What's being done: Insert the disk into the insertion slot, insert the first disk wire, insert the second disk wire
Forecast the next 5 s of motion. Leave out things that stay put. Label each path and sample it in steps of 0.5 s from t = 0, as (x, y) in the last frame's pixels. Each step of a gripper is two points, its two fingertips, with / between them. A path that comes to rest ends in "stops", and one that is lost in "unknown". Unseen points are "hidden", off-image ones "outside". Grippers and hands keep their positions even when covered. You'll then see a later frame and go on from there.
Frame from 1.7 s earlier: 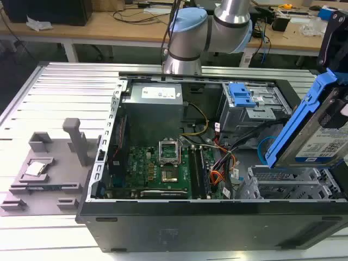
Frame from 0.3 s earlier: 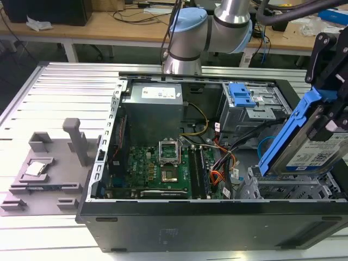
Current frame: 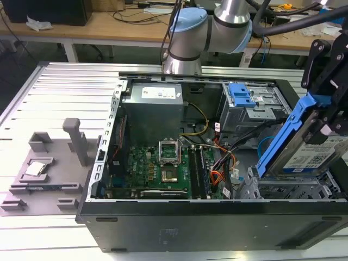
hard disk in blue caddy: (314, 140) (312, 142) (310, 145) (308, 147) (304, 152) (302, 154) (282, 179) (275, 188) stops
gripper: (300, 124)/(310, 139) (298, 126)/(307, 140) (295, 127)/(304, 142) (293, 131)/(301, 145) (289, 136)/(296, 150) (287, 139)/(294, 153) (286, 137)/(296, 155) (288, 142)/(293, 150) (290, 146)/(290, 146) (290, 146)/(291, 146) (305, 144)/(305, 145)

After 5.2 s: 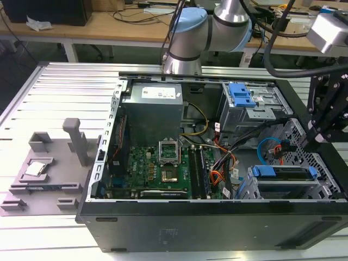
gripper: (306, 142)/(306, 142) (302, 137)/(302, 137) (300, 140)/(300, 140) (300, 141)/(300, 141) (297, 137)/(302, 145) (294, 138)/(299, 147) (290, 139)/(294, 148) (286, 140)/(290, 149) (283, 143)/(287, 151) stops

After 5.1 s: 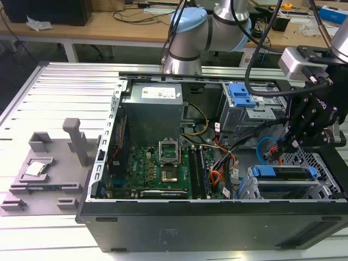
red disk wire with black connector: (277, 152) (282, 153) (286, 157) (288, 159) (286, 159) (284, 159) (285, 159) stops
gripper: (284, 145)/(286, 149) (291, 146)/(293, 150) (296, 154)/(298, 158) (298, 157)/(300, 161) (296, 155)/(300, 163) (290, 156)/(294, 163) (290, 156)/(294, 163) (291, 158)/(293, 161) (292, 158)/(294, 161) (296, 159)/(298, 163) (297, 162)/(299, 166)

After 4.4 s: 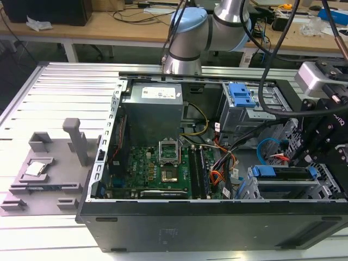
gripper: (296, 159)/(297, 163) (297, 162)/(299, 166) (297, 163)/(299, 167) (298, 164)/(300, 168) (298, 164)/(300, 168) (298, 164)/(300, 167) (298, 165)/(299, 169) (297, 165)/(299, 169) (301, 158)/(305, 165) (305, 155)/(305, 156) (300, 152)/(300, 152)

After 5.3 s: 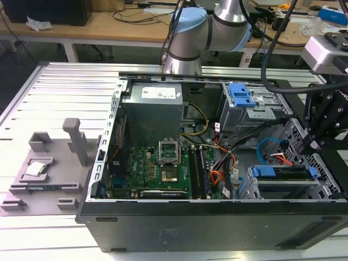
gripper: (302, 150)/(302, 150) (302, 150)/(302, 150) (302, 149)/(302, 150) (298, 143)/(303, 153) (285, 137)/(290, 146) (279, 138)/(283, 147) (278, 140)/(282, 149) (279, 142)/(281, 147) (279, 144)/(281, 147) (281, 151)/(283, 154) (281, 157)/(282, 160)

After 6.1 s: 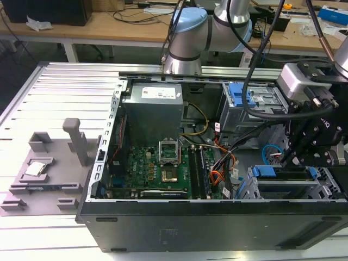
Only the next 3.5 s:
gripper: (284, 162)/(286, 165) (285, 163)/(286, 166) (284, 163)/(286, 166) (284, 162)/(285, 166) (284, 164)/(285, 167) (283, 166)/(285, 169) (282, 167)/(284, 170) (281, 165)/(285, 172)

